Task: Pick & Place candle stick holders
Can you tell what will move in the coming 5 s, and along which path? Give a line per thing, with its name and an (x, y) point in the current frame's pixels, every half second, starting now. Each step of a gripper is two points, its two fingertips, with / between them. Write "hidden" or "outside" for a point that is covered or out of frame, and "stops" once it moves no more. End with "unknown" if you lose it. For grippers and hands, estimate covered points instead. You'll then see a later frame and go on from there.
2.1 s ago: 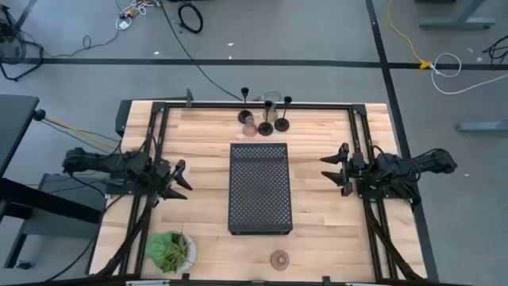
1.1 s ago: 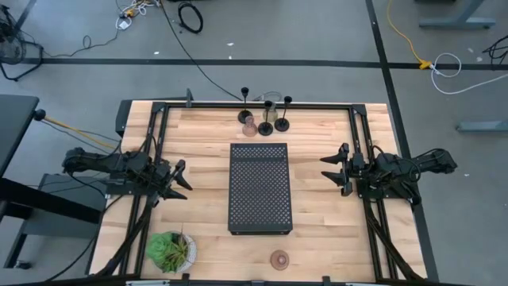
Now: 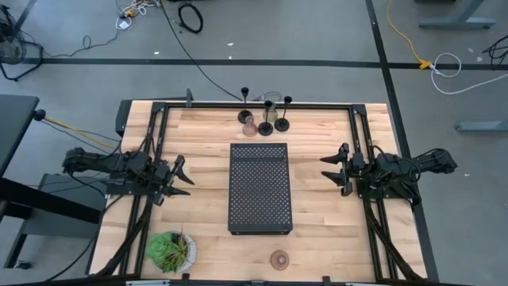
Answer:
robot's left gripper: (195, 186)/(191, 194) (195, 184)/(191, 193) (197, 178)/(194, 187) (197, 178)/(194, 186) (198, 167)/(197, 175) (198, 162)/(198, 170) stops
robot's right gripper: (320, 172)/(320, 160) (320, 172)/(320, 160) (324, 157)/(326, 146) (335, 140)/(339, 130) (346, 116)/(355, 107) (331, 94)/(344, 86) (304, 105)/(312, 98) (288, 115)/(296, 107) (287, 113)/(295, 105) (281, 113)/(289, 106) (282, 110)/(287, 105)

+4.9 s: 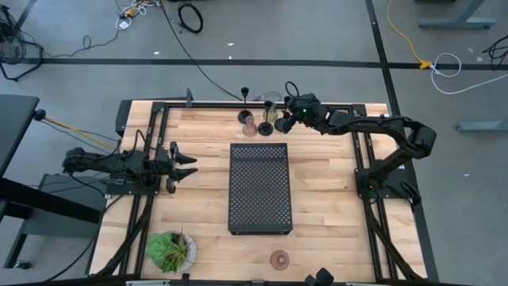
black metal candlestick holder: (283, 117) (282, 116) (278, 115) (281, 117) (283, 118) (283, 118) (283, 118) (283, 118) (287, 118) (288, 114) (294, 118)
robot's right gripper: (282, 111)/(289, 105) (284, 109)/(285, 108) (285, 110)/(285, 110) (285, 110)/(286, 110) (284, 113)/(287, 110) (278, 111)/(287, 104) (278, 109)/(286, 103) (281, 107)/(283, 105) (282, 107)/(283, 106) (286, 102)/(286, 101) (296, 105)/(296, 104)

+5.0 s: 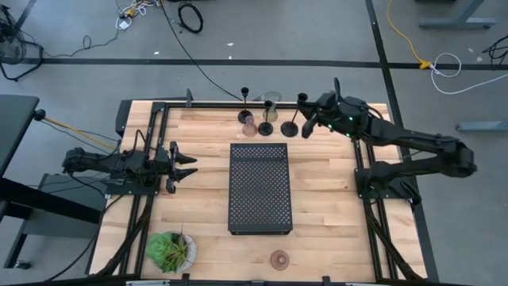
black metal candlestick holder: (294, 118) (290, 143) (288, 160) (288, 181) (285, 194) (282, 202) stops
robot's right gripper: (296, 105)/(296, 104) (291, 130)/(291, 129) (289, 147)/(289, 146) (287, 171)/(287, 170) (286, 194)/(286, 193) (283, 197)/(283, 196) (283, 197)/(283, 194) (283, 198)/(282, 193) (282, 197)/(282, 193) (275, 197)/(275, 192) (275, 197)/(275, 192)

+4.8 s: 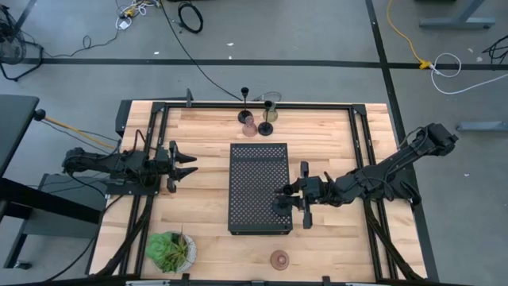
robot's right gripper: (275, 197)/(275, 192) (272, 197)/(272, 192) (270, 198)/(270, 194) (268, 201)/(268, 193) (268, 204)/(268, 191) (268, 206)/(268, 187) (281, 208)/(280, 188) (295, 214)/(295, 196) (303, 231)/(303, 214) (303, 255)/(301, 238) (298, 270)/(297, 253)

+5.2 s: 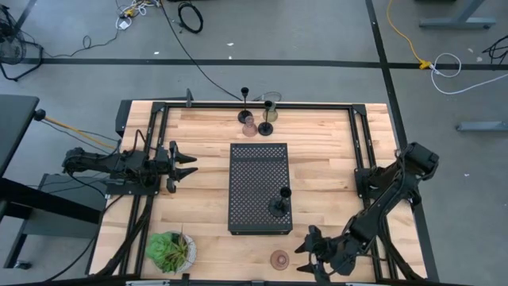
pink glass candlestick holder: (279, 260) (279, 260) (279, 260) (279, 260) (280, 260) (281, 262) (284, 264) (293, 256) (301, 229) (309, 202) (306, 181)
robot's right gripper: (296, 270)/(295, 253) (290, 269)/(289, 253) (284, 271)/(283, 254) (279, 274)/(277, 256) (276, 268)/(275, 254) (276, 265)/(275, 258) (280, 268)/(279, 260) (293, 262)/(292, 254) (303, 235)/(302, 227) (305, 206)/(306, 198) (303, 178)/(305, 171)

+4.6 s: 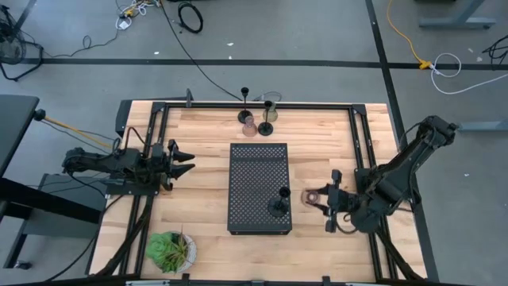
pink glass candlestick holder: (310, 197) (305, 177) (300, 157) (293, 150) (287, 152) (284, 155) stops
robot's left gripper: (196, 157)/(195, 165) (196, 157)/(195, 164) (202, 156)/(201, 164) (218, 157)/(219, 167) (244, 146)/(247, 160) (266, 148)/(268, 163) (278, 147)/(280, 162) (279, 148)/(280, 163) (284, 150)/(285, 164) (287, 149)/(288, 164) (289, 149)/(290, 163)
robot's right gripper: (305, 200)/(306, 192) (302, 174)/(304, 167) (295, 158)/(296, 150) (289, 148)/(290, 141) (283, 153)/(283, 146) (280, 156)/(280, 148) stops

